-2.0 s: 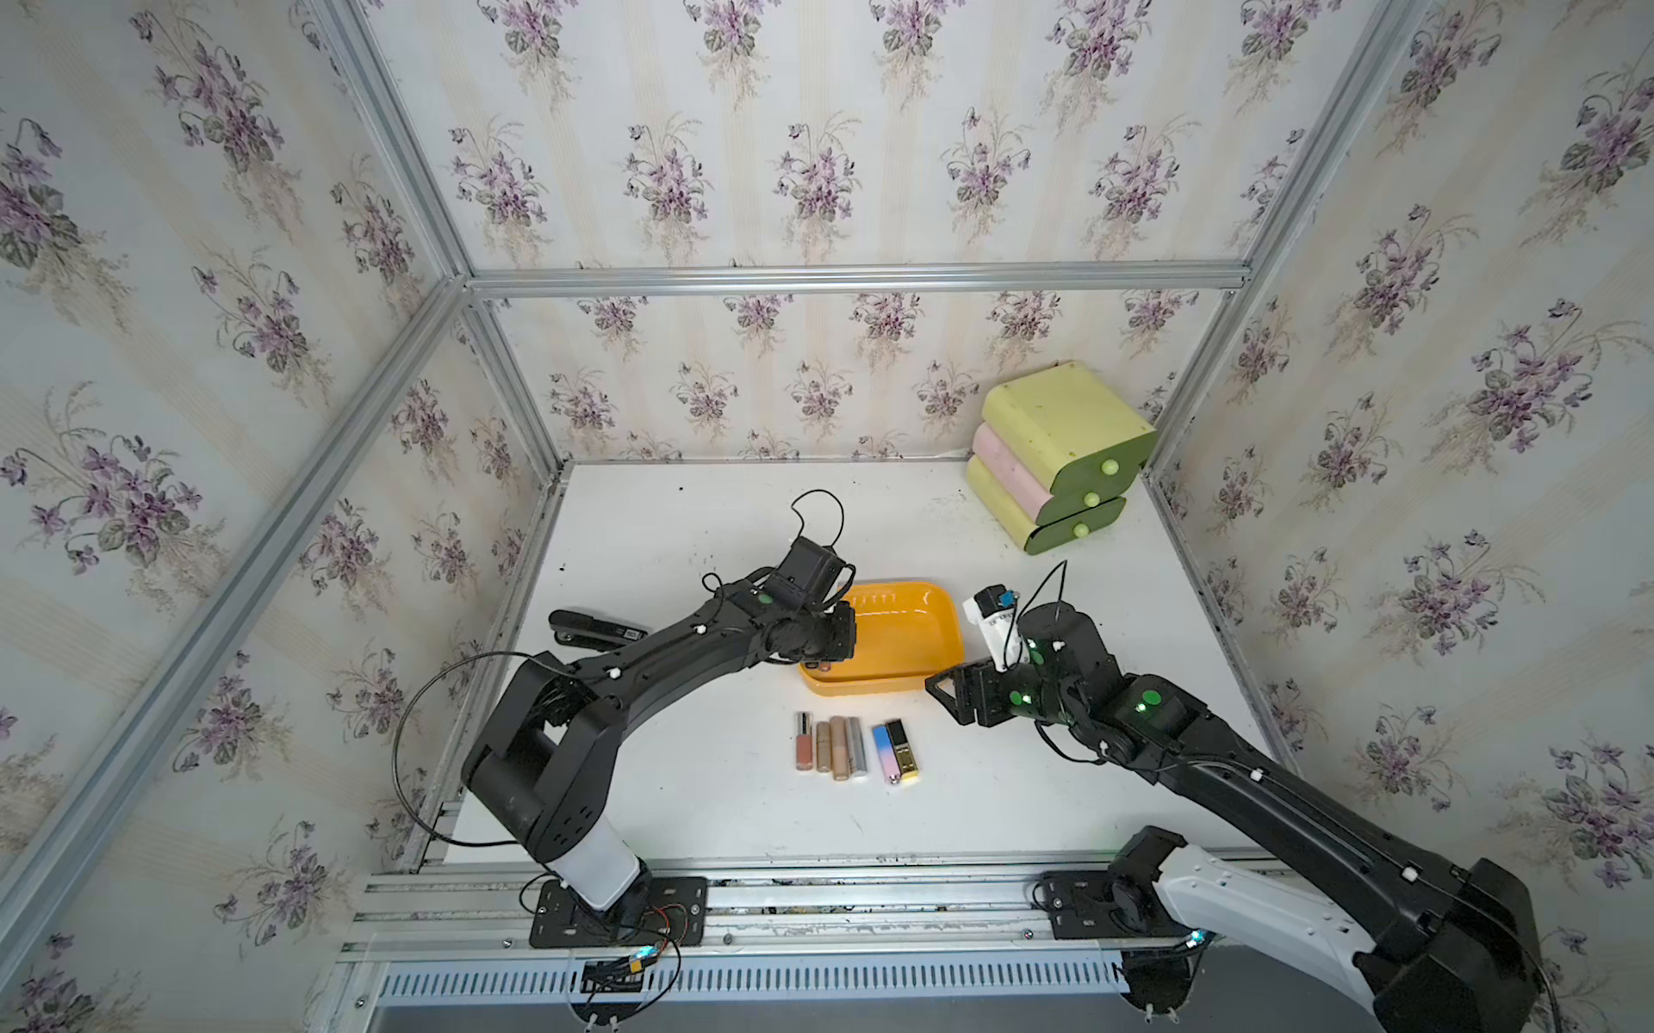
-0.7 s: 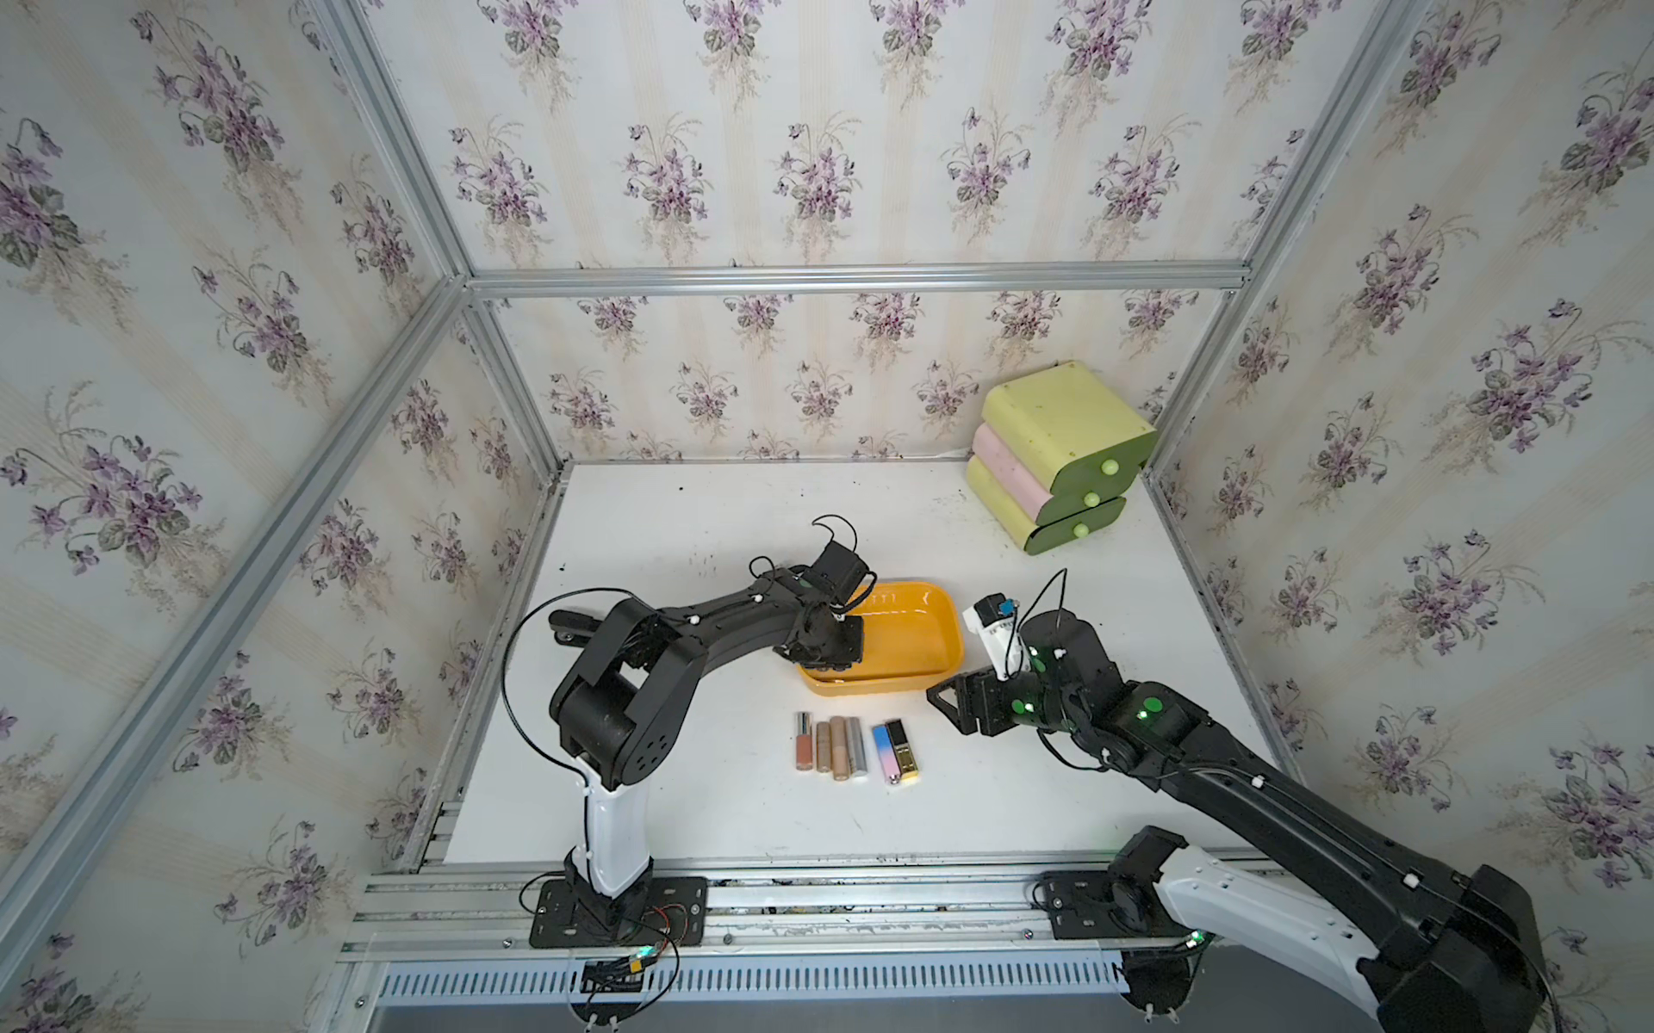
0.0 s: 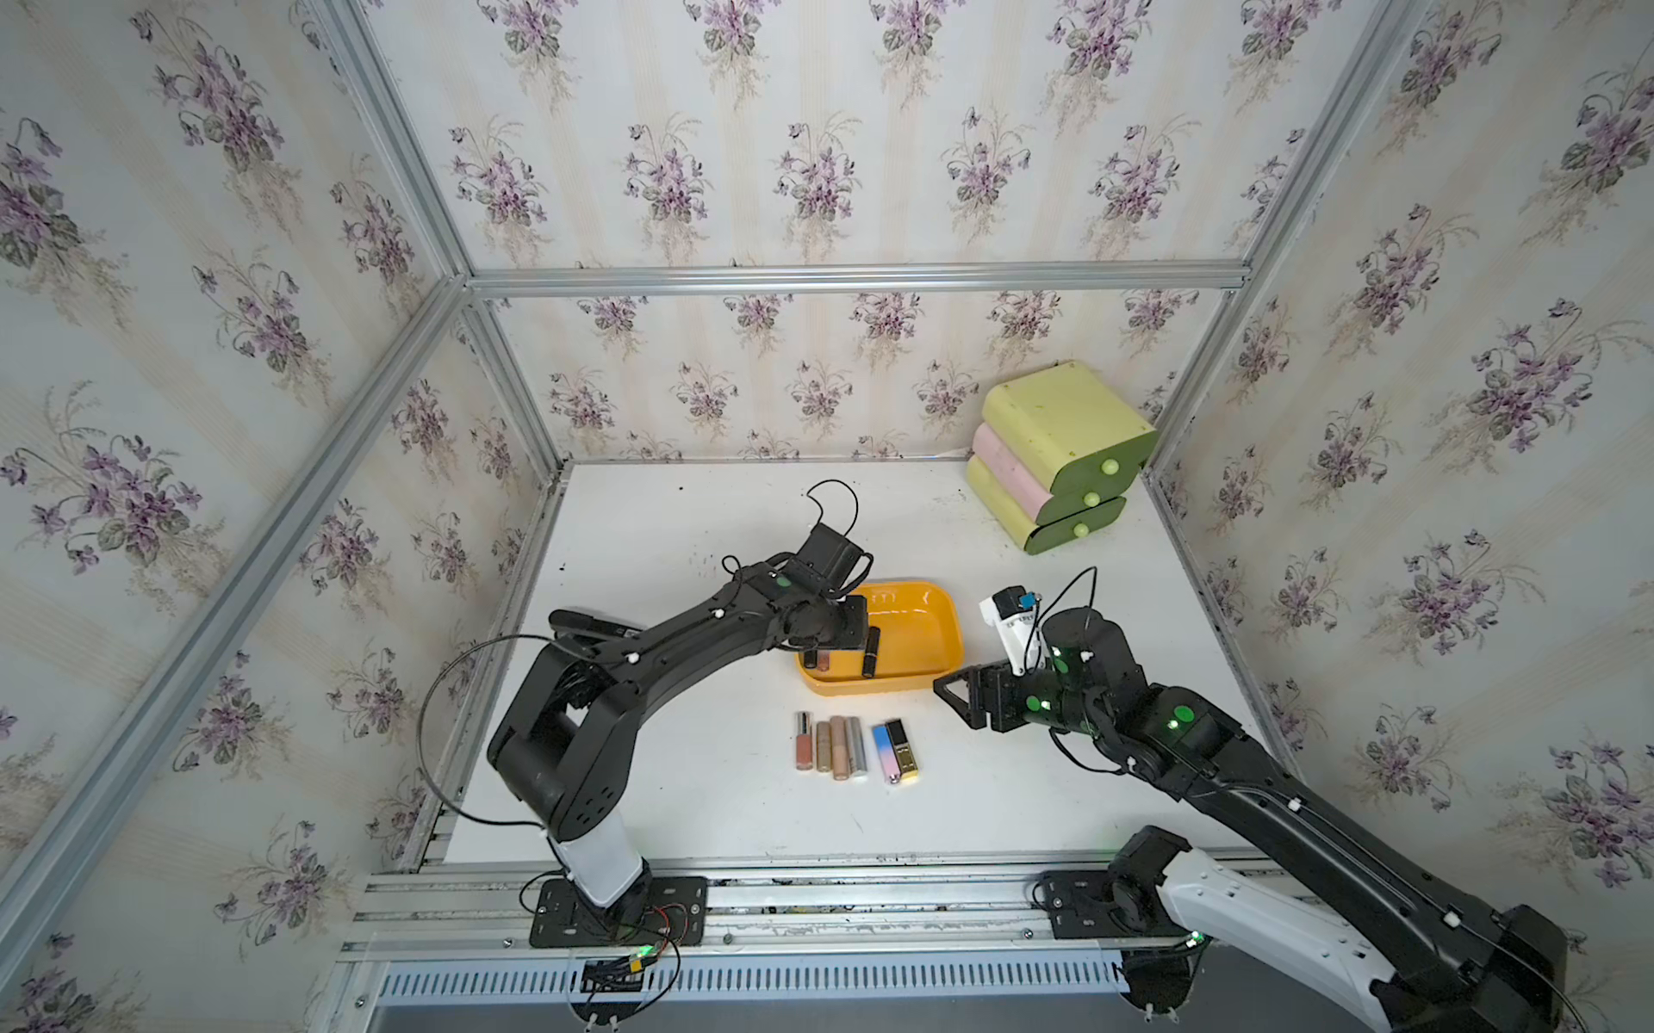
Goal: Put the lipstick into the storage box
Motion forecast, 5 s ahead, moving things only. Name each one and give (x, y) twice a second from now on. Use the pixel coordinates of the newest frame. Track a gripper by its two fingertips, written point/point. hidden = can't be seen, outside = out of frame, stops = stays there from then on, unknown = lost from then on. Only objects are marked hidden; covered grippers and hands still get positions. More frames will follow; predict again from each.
robot's left gripper: (841, 632)/(868, 632) (834, 623)/(871, 631) (828, 663)/(869, 682) (814, 680)/(864, 702) (769, 704)/(825, 717) (763, 709)/(820, 721) (754, 711)/(810, 724) (754, 715)/(810, 727) (754, 714)/(809, 727) (754, 711)/(809, 723) (772, 678)/(828, 689)
robot's right gripper: (935, 685)/(973, 675) (939, 688)/(974, 683) (927, 715)/(961, 710) (916, 729)/(949, 724) (919, 748)/(950, 746) (889, 751)/(916, 747) (878, 744)/(903, 738) (895, 744)/(921, 738) (908, 753)/(933, 746) (910, 732)/(924, 728) (907, 623)/(922, 622)

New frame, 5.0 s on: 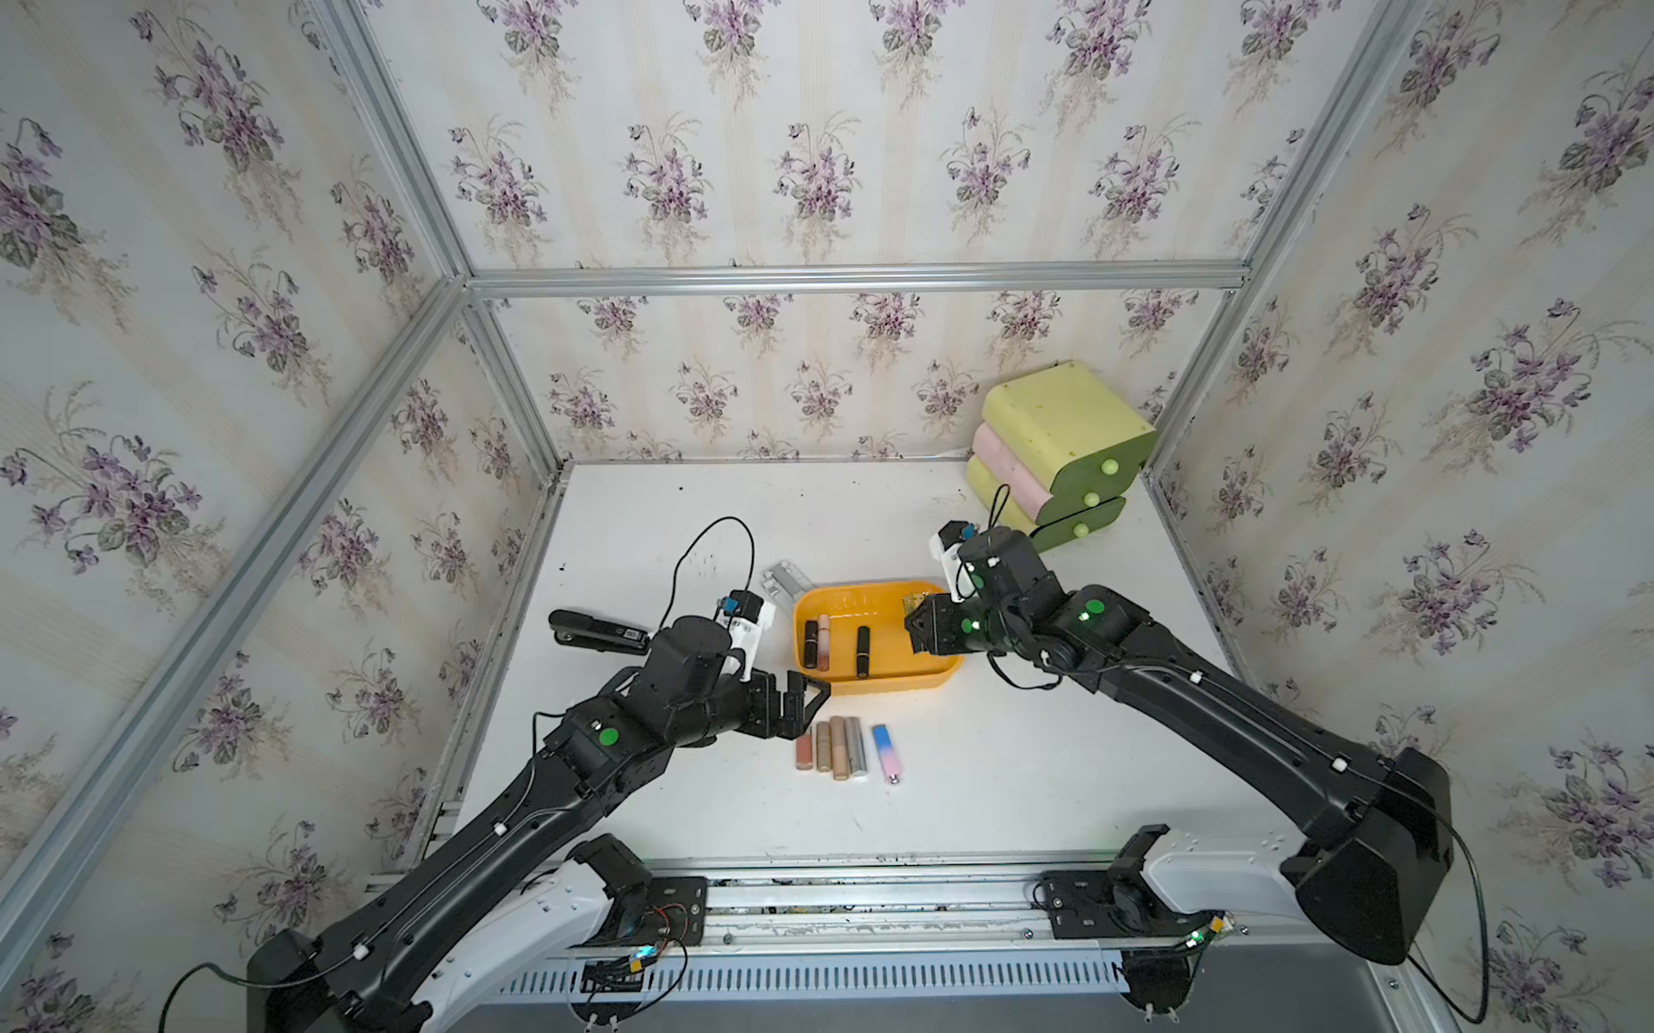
robot's left gripper: (772, 678)/(828, 689) (776, 680)/(834, 685) (765, 689)/(823, 690) (758, 700)/(815, 699) (753, 707)/(810, 705) (751, 708)/(808, 706) (752, 707)/(808, 705) (773, 710)/(823, 708) (779, 735)/(827, 729) stops
robot's right gripper: (907, 623)/(922, 622) (906, 615)/(919, 615) (888, 628)/(901, 628) (883, 639)/(895, 640) (872, 644)/(884, 644) (845, 642)/(862, 643) (839, 615)/(861, 616) (871, 654)/(896, 651) (888, 740)/(917, 732) (870, 740)/(899, 731) (865, 739)/(893, 729)

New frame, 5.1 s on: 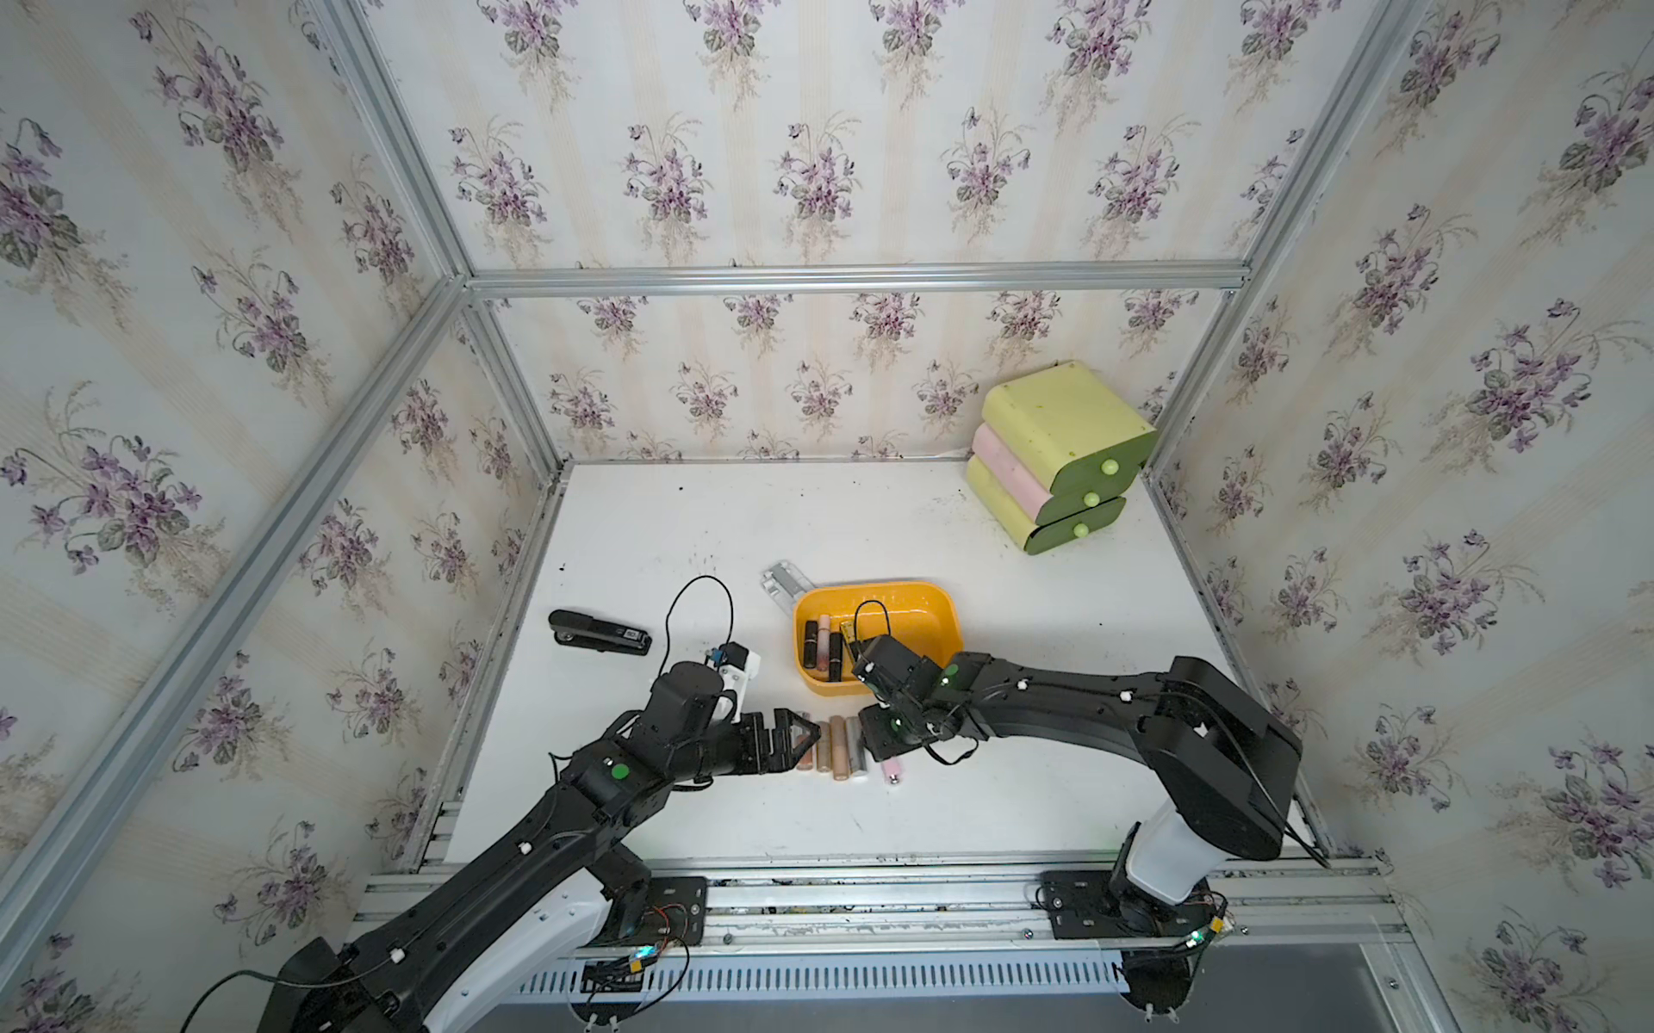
blue and pink lipstick: (886, 752) (886, 752) (886, 752) (895, 725) (902, 683) (903, 650) (907, 647) (912, 642) (913, 639) (911, 622) (881, 625)
robot's left gripper: (770, 737)/(819, 733) (767, 738)/(817, 735) (767, 738)/(817, 735) (766, 738)/(817, 735) (795, 709)/(839, 717) (856, 650)/(883, 664) (903, 640)/(918, 655) (916, 640)/(925, 648) (922, 638)/(927, 640) (920, 626)/(926, 628) (877, 634)/(888, 635)
robot's right gripper: (865, 741)/(894, 731) (864, 735)/(886, 727) (867, 738)/(891, 728) (877, 737)/(889, 733) (893, 639)/(902, 641) (890, 616)/(892, 619) (899, 604)/(901, 608) (900, 605)/(901, 608) (901, 602)/(903, 606) (914, 585)/(926, 595) (933, 592)/(975, 602)

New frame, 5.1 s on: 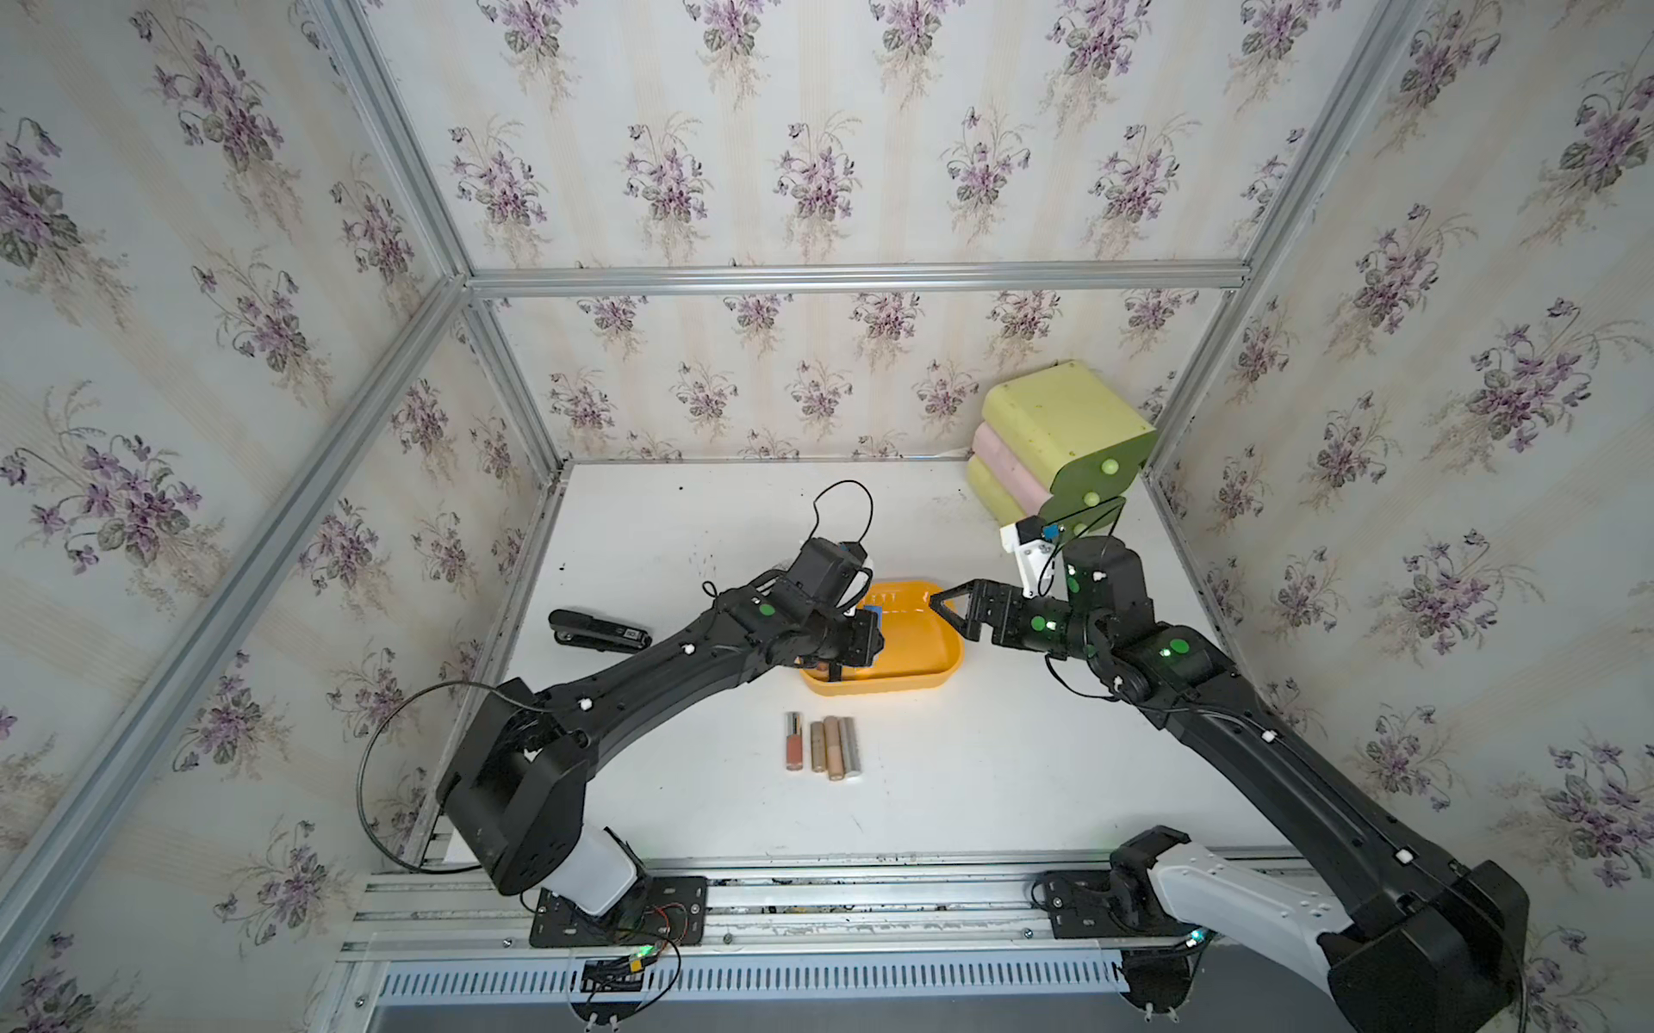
blue and pink lipstick: (873, 628) hidden hidden hidden hidden (897, 653) stops
robot's left gripper: (870, 642)/(882, 643) (866, 647)/(878, 649) (873, 650)/(884, 651) (873, 653)/(885, 655) (874, 654)/(886, 655) (871, 647)/(890, 649) (864, 625)/(889, 628) (809, 650)/(839, 656) (753, 718)/(785, 723) (747, 726)/(780, 730) (742, 729)/(776, 733)
robot's right gripper: (933, 601)/(975, 610) (934, 630)/(978, 638) (936, 638)/(982, 644) (939, 640)/(986, 645) (941, 641)/(987, 645) (943, 642)/(990, 648) (942, 640)/(988, 648) (883, 694)/(928, 690) (844, 746)/(880, 734) (838, 757)/(869, 745) (844, 761)/(872, 749)

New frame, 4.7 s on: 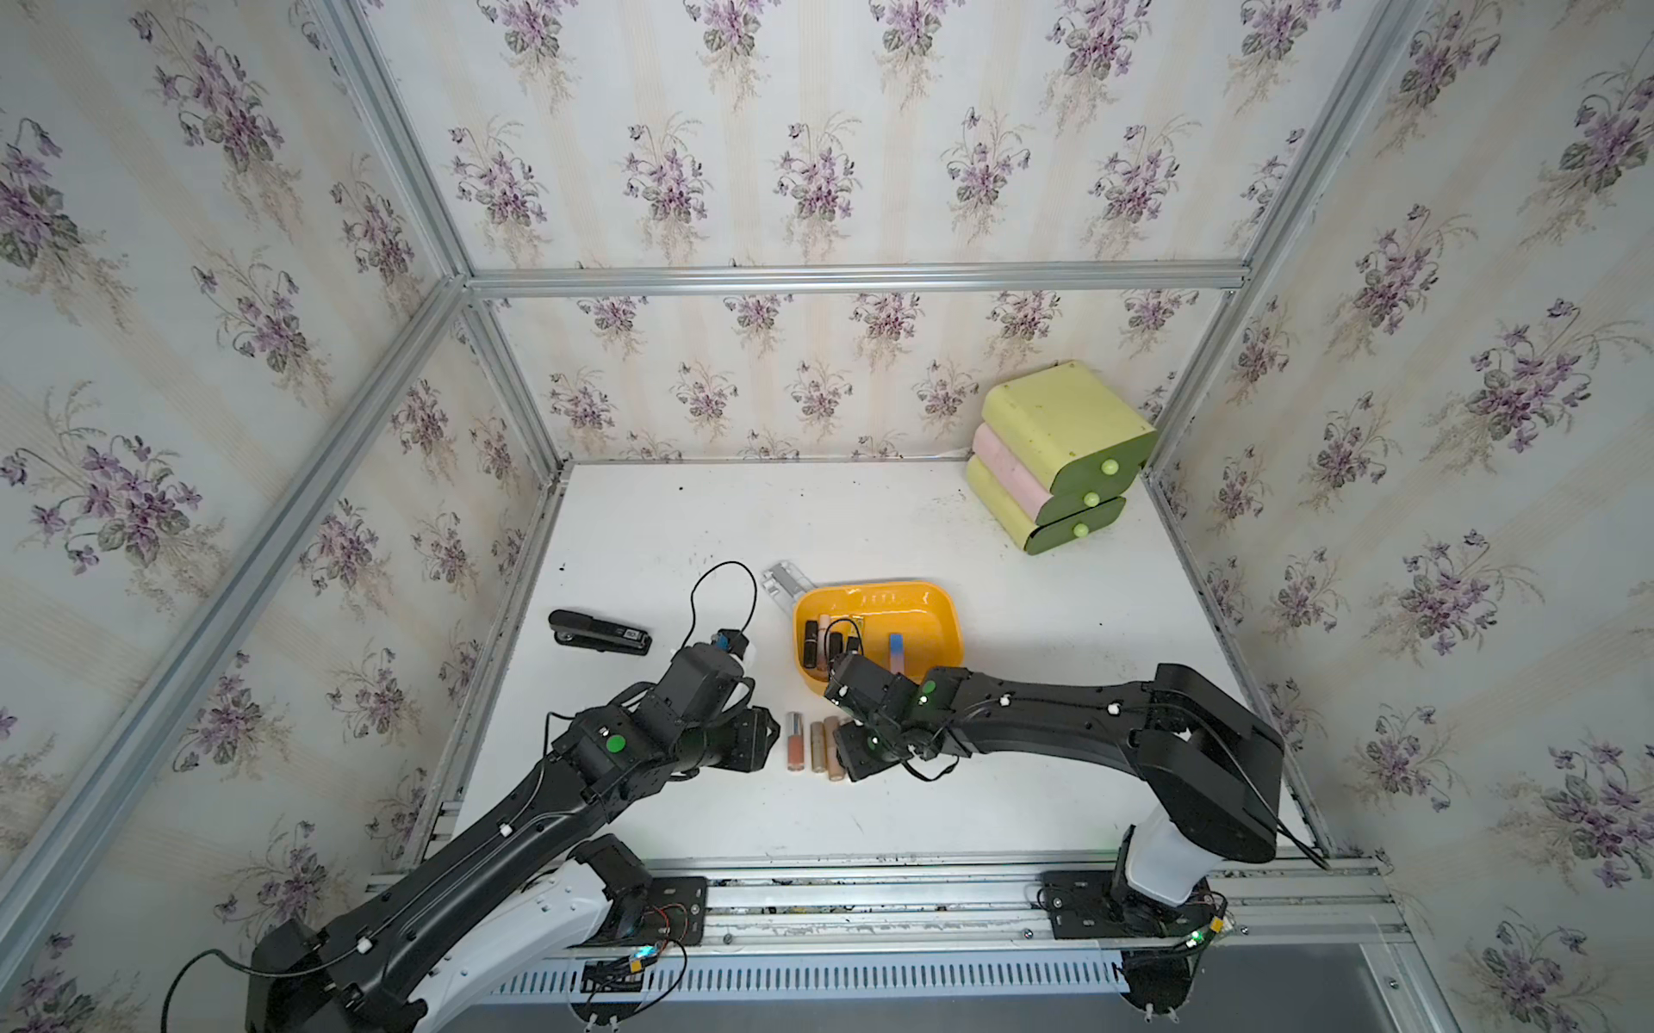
silver lipstick: hidden hidden hidden (858, 731) (885, 677) (907, 633) hidden (874, 639) stops
robot's right gripper: (840, 759)/(870, 746) (850, 759)/(877, 748) (856, 756)/(876, 746) (863, 751)/(877, 744) (872, 695)/(886, 691) (901, 642)/(915, 641) (878, 645)/(891, 644) (871, 649)/(884, 649) (869, 649)/(885, 649) (867, 647)/(887, 646) (869, 633)/(894, 632)

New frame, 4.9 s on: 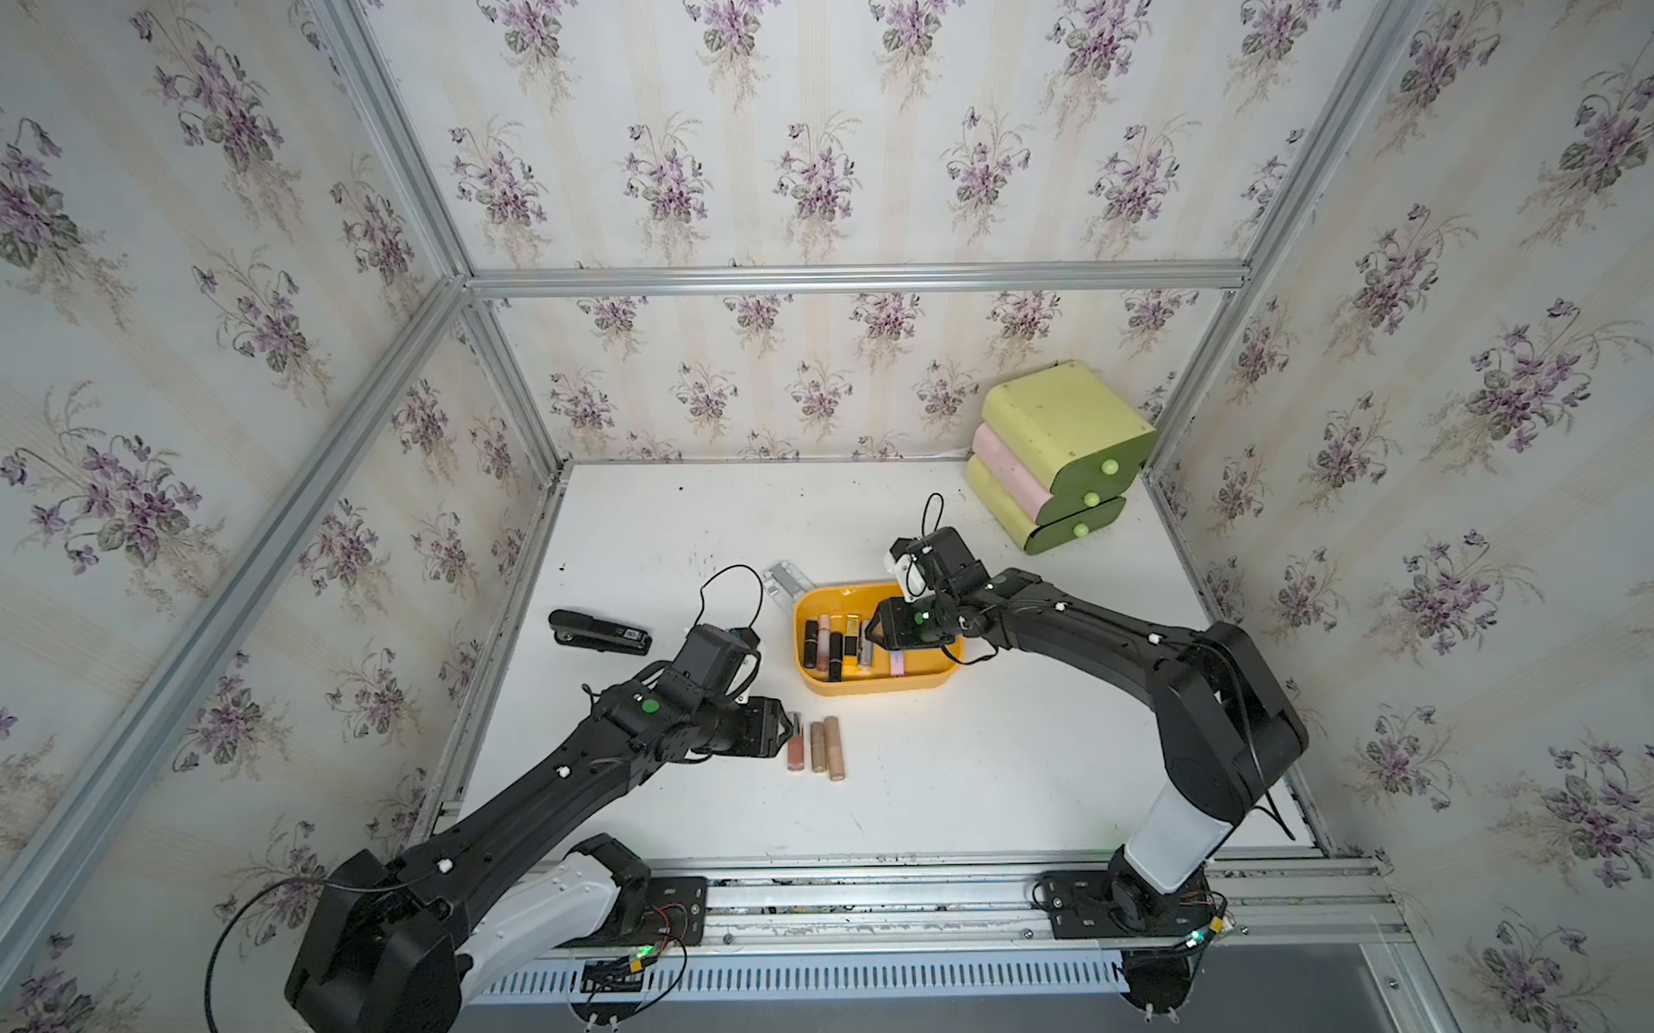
coral lip gloss with silver cap: (796, 741) (796, 741) (796, 741) (795, 741) (793, 741) (786, 745) (774, 754) (763, 730) (806, 666) (833, 654) (835, 653)
robot's left gripper: (756, 730)/(791, 732) (757, 733)/(792, 734) (761, 735)/(797, 738) (774, 727)/(804, 732) (777, 732)/(803, 738) (779, 726)/(797, 731) (777, 730)/(789, 733) (767, 703)/(779, 706) (806, 638)/(816, 638) (835, 620)/(842, 620) (836, 619)/(843, 619)
robot's right gripper: (867, 634)/(891, 633) (884, 639)/(909, 638) (900, 671)/(926, 671) (901, 674)/(927, 674) (901, 675)/(927, 674) (901, 674)/(927, 673) (901, 673)/(927, 672) (899, 661)/(927, 660) (866, 674)/(876, 664) (850, 674)/(857, 663) (832, 666)/(841, 658)

